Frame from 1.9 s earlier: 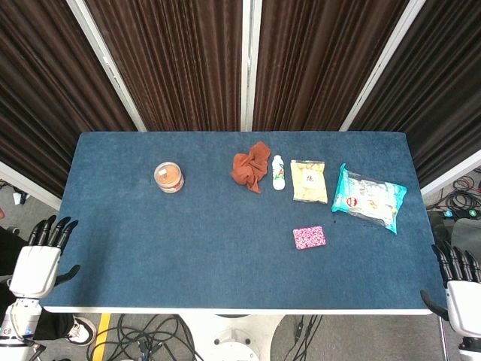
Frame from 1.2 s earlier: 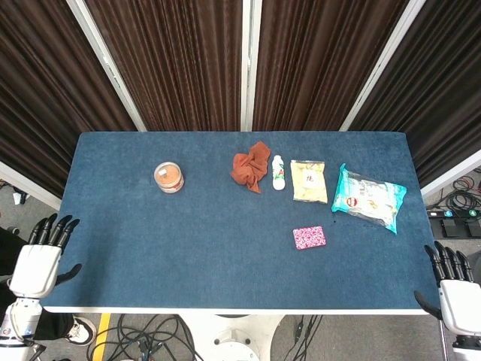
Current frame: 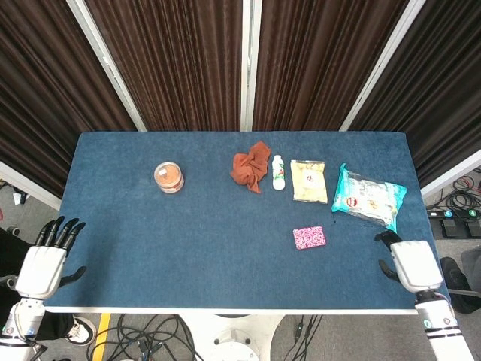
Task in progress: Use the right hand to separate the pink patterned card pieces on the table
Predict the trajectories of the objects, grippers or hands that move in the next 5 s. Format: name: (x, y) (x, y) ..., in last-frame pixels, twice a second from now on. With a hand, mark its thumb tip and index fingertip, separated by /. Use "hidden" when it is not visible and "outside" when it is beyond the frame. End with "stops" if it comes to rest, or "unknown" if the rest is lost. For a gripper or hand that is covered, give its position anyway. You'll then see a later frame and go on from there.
pink patterned card: (309, 238) (309, 238) (309, 238) (309, 238) (309, 238) (309, 238) (309, 238) (309, 238) (309, 237) (308, 232) (284, 222)
left robot hand: (85, 268)/(84, 223) (78, 268)/(76, 223) (75, 269)/(72, 224) (72, 269)/(68, 224) (71, 269)/(67, 223) (68, 269)/(64, 223) (65, 269)/(60, 223) (63, 269)/(58, 223) (63, 270)/(57, 224) (61, 269)/(54, 224) (55, 267)/(46, 222)
right robot hand: (380, 261)/(375, 238) (344, 249)/(338, 228) (328, 248)/(317, 221) (321, 249)/(308, 220) (318, 248)/(306, 220) (314, 248)/(303, 221) (312, 248)/(302, 222) (312, 248)/(303, 223) (313, 247)/(304, 222) (311, 242)/(303, 218) (287, 233)/(278, 208)

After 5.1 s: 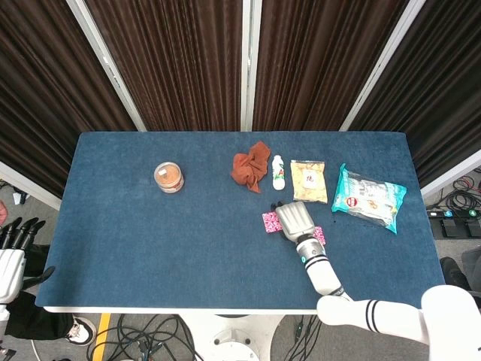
pink patterned card: (278, 220) (269, 222) stops
pink patterned card: (309, 238) (309, 238) (309, 238) (309, 238) (309, 238) (309, 238) (309, 238) (308, 238) (305, 237) (296, 246) (287, 261)
left robot hand: (54, 267)/(44, 221) (49, 265)/(38, 220) (53, 267)/(43, 221) (60, 270)/(53, 223) (61, 269)/(54, 223) (62, 271)/(55, 225) (61, 271)/(54, 225) (61, 270)/(53, 223) (59, 268)/(50, 222) (51, 267)/(40, 220) (45, 267)/(32, 221)
right robot hand: (281, 232)/(272, 206) (273, 233)/(263, 207) (285, 231)/(274, 204) (303, 246)/(292, 219) (308, 250)/(298, 223) (308, 250)/(299, 224) (308, 249)/(300, 224) (307, 248)/(299, 223) (304, 248)/(296, 223) (297, 257)/(286, 232) (289, 273)/(275, 247)

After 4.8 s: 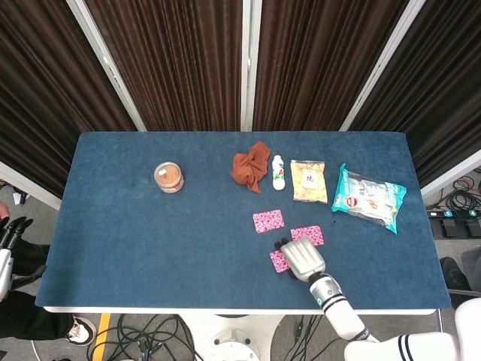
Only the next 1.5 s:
right robot hand: (289, 271)/(276, 246) (289, 277)/(273, 248) (295, 270)/(277, 232) (376, 266)/(371, 222)

